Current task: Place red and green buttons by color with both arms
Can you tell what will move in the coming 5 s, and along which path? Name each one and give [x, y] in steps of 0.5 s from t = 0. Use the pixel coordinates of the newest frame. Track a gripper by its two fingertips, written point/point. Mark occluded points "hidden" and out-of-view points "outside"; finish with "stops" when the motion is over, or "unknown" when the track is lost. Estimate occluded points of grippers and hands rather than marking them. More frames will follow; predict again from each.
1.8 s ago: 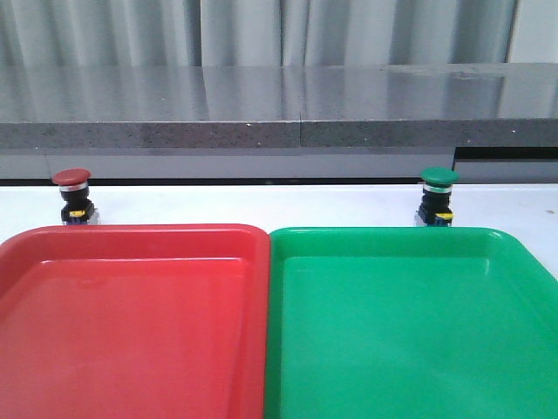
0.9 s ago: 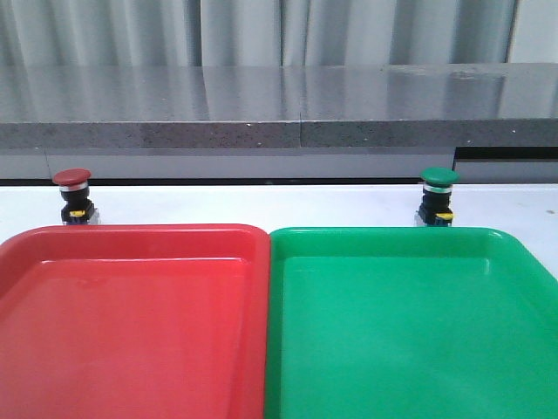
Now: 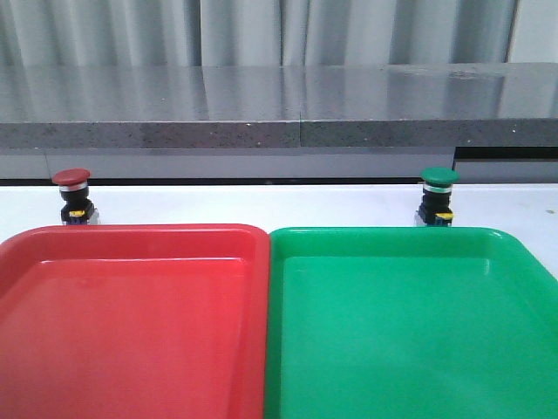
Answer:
red push button: [76, 199] [76, 199] [76, 199] [76, 199] [76, 199] [72, 182] [70, 158] [86, 187] [95, 218] [93, 255] [96, 261]
robot's left gripper: outside outside/[6, 51] [46, 144]/[100, 138] [62, 206]/[113, 201] [68, 194]/[117, 189] [79, 193]/[106, 190] [57, 120]/[87, 116] [79, 146]/[111, 138] [85, 218]/[118, 209] [89, 251]/[122, 243] [85, 257]/[148, 242]

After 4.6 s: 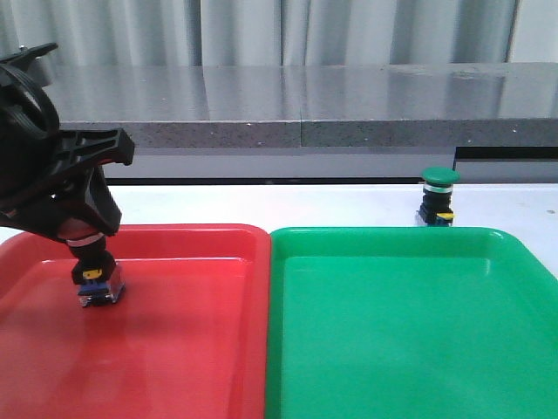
robot's left gripper: [95, 251]/[128, 243] [84, 257]/[148, 242] [21, 131]/[86, 112] outside outside stops

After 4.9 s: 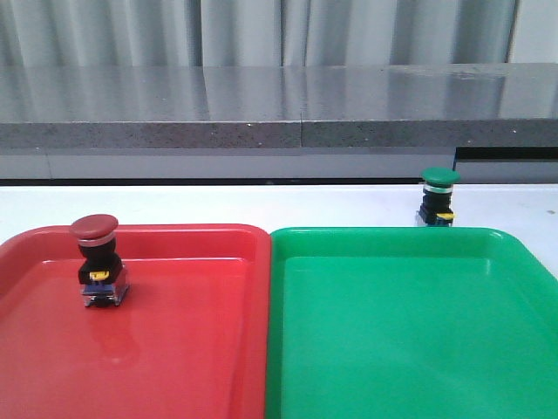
green push button: [437, 199] [437, 199] [437, 199] [437, 199] [437, 199] [437, 199] [437, 199] [437, 199] [437, 199] [437, 199] [441, 186]
robot's right gripper: outside outside outside outside outside outside outside [505, 73]/outside [421, 133]/[470, 134] [410, 181]/[455, 181] [416, 202]/[447, 202]

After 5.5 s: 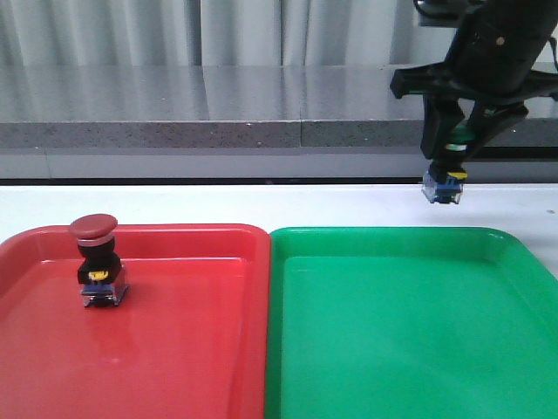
green push button: [448, 164] [421, 217] [408, 245] [408, 254] stops
robot's right gripper: [423, 163]/[456, 163] [395, 204]/[431, 203] [378, 236]/[415, 236] [376, 250]/[415, 250] [369, 193]/[429, 194] [434, 10]/[500, 9] outside outside stops

